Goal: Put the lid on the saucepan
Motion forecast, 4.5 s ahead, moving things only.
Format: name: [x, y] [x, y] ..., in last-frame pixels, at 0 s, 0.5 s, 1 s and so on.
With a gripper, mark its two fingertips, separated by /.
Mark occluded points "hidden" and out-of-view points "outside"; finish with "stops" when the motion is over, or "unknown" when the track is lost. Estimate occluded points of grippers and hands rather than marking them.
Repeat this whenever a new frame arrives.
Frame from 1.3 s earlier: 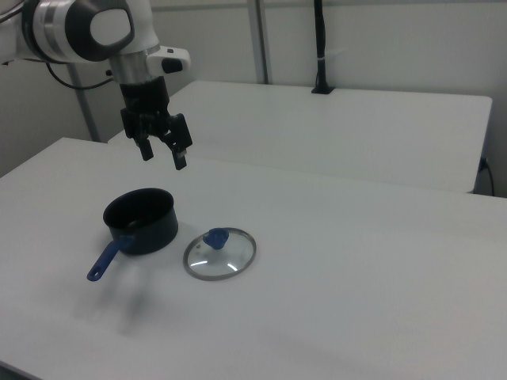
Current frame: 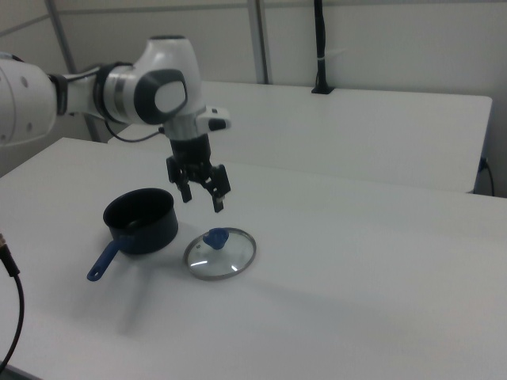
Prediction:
glass lid with blue knob: [219, 253] [220, 253] [220, 253] [208, 237] [185, 209] [161, 196] [136, 198] [137, 204] stops
gripper: [219, 210]/[190, 201] [228, 239]/[196, 233] [232, 244]/[204, 238] [229, 244]/[209, 240] [218, 199]/[196, 196] [153, 185]/[134, 183] [145, 190]/[126, 187] [146, 196]/[125, 193] [168, 177]/[140, 171] [190, 170]/[163, 162]

